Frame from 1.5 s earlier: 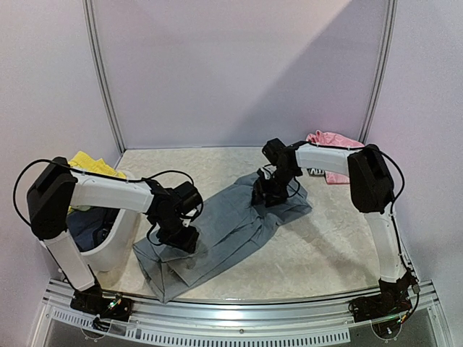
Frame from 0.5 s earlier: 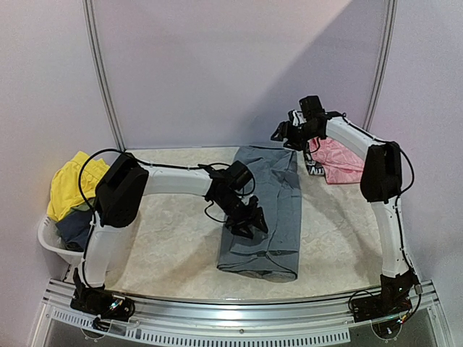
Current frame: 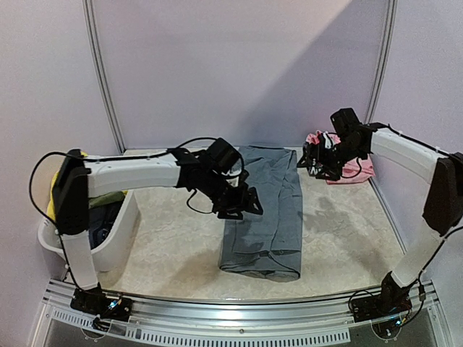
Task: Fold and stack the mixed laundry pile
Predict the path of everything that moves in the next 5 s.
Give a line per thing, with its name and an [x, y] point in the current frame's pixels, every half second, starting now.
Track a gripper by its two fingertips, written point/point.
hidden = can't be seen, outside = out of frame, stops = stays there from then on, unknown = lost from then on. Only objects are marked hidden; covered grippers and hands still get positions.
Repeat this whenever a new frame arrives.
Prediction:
grey-blue button-up shirt: [264, 215] [265, 215] [265, 215] [266, 215] [267, 215] [267, 217] [269, 216] [269, 208] [266, 198] [265, 192] [265, 191]
robot's left gripper: [243, 219]/[262, 214] [204, 243]/[223, 242] [211, 258]/[227, 260] [216, 266]/[231, 266] [234, 268]/[234, 268] [236, 271]/[236, 271] [239, 268]/[239, 268] [239, 246]/[239, 246] [242, 199]/[242, 199] [240, 185]/[240, 185] [239, 188]/[239, 188]
robot's right gripper: [298, 166]/[316, 176] [299, 232]/[316, 243] [298, 266]/[311, 275] [296, 272]/[297, 273] [296, 273]/[297, 273] [306, 272]/[306, 273] [311, 265]/[312, 265] [310, 235]/[311, 235] [307, 201]/[307, 201] [298, 182]/[298, 182] [293, 187]/[293, 187]

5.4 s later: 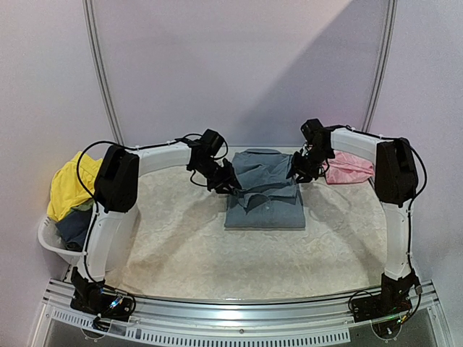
robot's left gripper: [234, 192]/[240, 188] [210, 169]/[230, 157] [197, 220]/[218, 214] [181, 219]/[202, 214] [181, 210]/[203, 209] [214, 180]/[241, 199] [256, 201]/[265, 229] [266, 214]/[267, 237] [268, 214]/[268, 231] [267, 215]/[268, 228] [267, 222]/[267, 223]
robot's right gripper: [288, 177]/[295, 182] [291, 143]/[303, 151] [263, 200]/[269, 201] [253, 207]/[257, 208] [263, 190]/[267, 191] [274, 179]/[278, 180] [315, 180]/[320, 182] [340, 195]/[345, 198] [346, 207]/[352, 209] [346, 209]/[352, 211] [346, 211]/[352, 213]

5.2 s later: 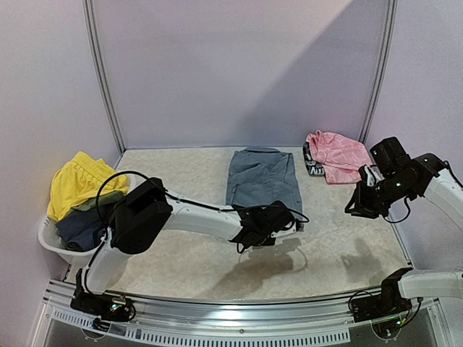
grey-blue button-up shirt: [263, 192] [263, 217] [260, 238] [254, 250] [252, 252] [251, 252] [250, 253] [252, 253] [255, 247] [255, 246] [254, 250]
robot's left gripper: [267, 224]/[267, 225] [262, 256]/[262, 257] [255, 286]/[255, 287] [246, 288]/[246, 288] [245, 282]/[245, 283] [246, 275]/[246, 275] [250, 262]/[250, 263] [258, 242]/[258, 243] [262, 234]/[262, 235] [261, 233]/[261, 234] [259, 229]/[259, 230]
robot's right gripper: [346, 210]/[352, 213] [339, 207]/[345, 210] [312, 212]/[314, 213] [256, 232]/[256, 232] [248, 263]/[248, 263] [248, 254]/[248, 254] [258, 279]/[258, 279] [267, 272]/[267, 272] [281, 221]/[287, 223] [255, 241]/[259, 241] [247, 277]/[250, 277]

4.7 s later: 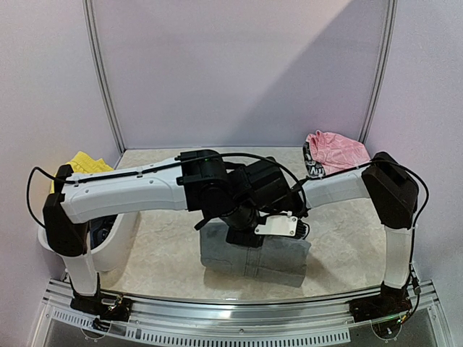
grey-blue button-up shirt: [255, 247] [252, 252] [252, 258] [257, 263] [256, 261] [256, 257] [256, 255] [256, 254] [256, 254] [256, 255] [254, 260]
robot's left gripper: [260, 232]/[260, 232] [257, 231]/[257, 231] [259, 236]/[259, 237] [267, 245]/[267, 246] [266, 234]/[266, 235] [265, 234]/[265, 234] [258, 217]/[260, 230] [237, 170]/[257, 191] [233, 229]/[244, 241] [218, 265]/[228, 276] [217, 276]/[228, 288]
robot's right gripper: [251, 260]/[254, 260] [250, 276]/[253, 276] [266, 238]/[270, 239] [312, 223]/[318, 225] [325, 229]/[330, 231] [325, 230]/[330, 232] [324, 229]/[329, 230] [309, 217]/[315, 220] [277, 225]/[281, 227] [270, 236]/[274, 237] [263, 219]/[267, 220]

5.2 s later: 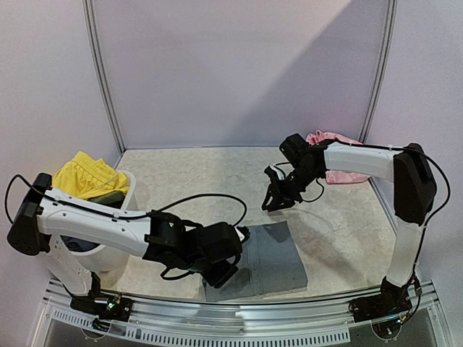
robot's left gripper: [217, 257]/[232, 274] [212, 233]/[228, 245] [211, 237]/[225, 246] [206, 221]/[222, 231] [228, 223]/[241, 239] [242, 259]/[252, 276] [231, 273]/[240, 291] [246, 243]/[254, 280] [287, 264]/[283, 296] [297, 277]/[292, 297] [298, 279]/[294, 295]
robot's right gripper: [263, 209]/[268, 210] [262, 252]/[267, 252] [278, 278]/[284, 278] [283, 271]/[289, 272] [278, 230]/[284, 232] [278, 227]/[283, 228] [278, 227]/[284, 228] [288, 194]/[305, 197] [325, 211]/[350, 218] [334, 219]/[360, 228] [335, 220]/[360, 230]

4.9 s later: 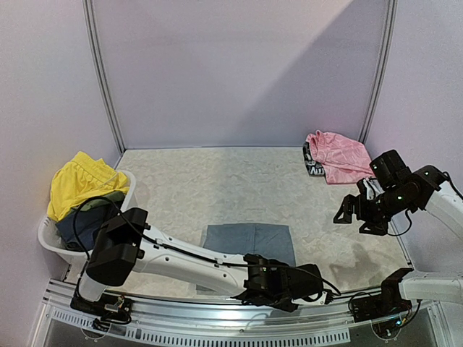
grey-blue button-up shirt: [247, 260] [247, 260] [243, 256] [241, 254] [241, 254] [239, 254] [241, 253] [250, 248] [261, 231] [270, 207] [283, 186]
robot's left gripper: [298, 278]/[294, 295] [293, 284]/[293, 287] [284, 277]/[284, 277] [282, 264]/[282, 264] [282, 263]/[282, 263] [283, 261]/[283, 261] [277, 246]/[285, 277] [249, 223]/[268, 257] [183, 202]/[212, 229] [153, 195]/[184, 217] [165, 197]/[196, 218]
robot's right gripper: [335, 220]/[360, 230] [333, 223]/[359, 234] [318, 226]/[338, 243] [288, 228]/[305, 249] [266, 230]/[279, 248] [259, 231]/[263, 239] [258, 230]/[258, 231] [265, 225]/[265, 225] [272, 204]/[273, 204] [280, 186]/[281, 186] [293, 160]/[294, 160]

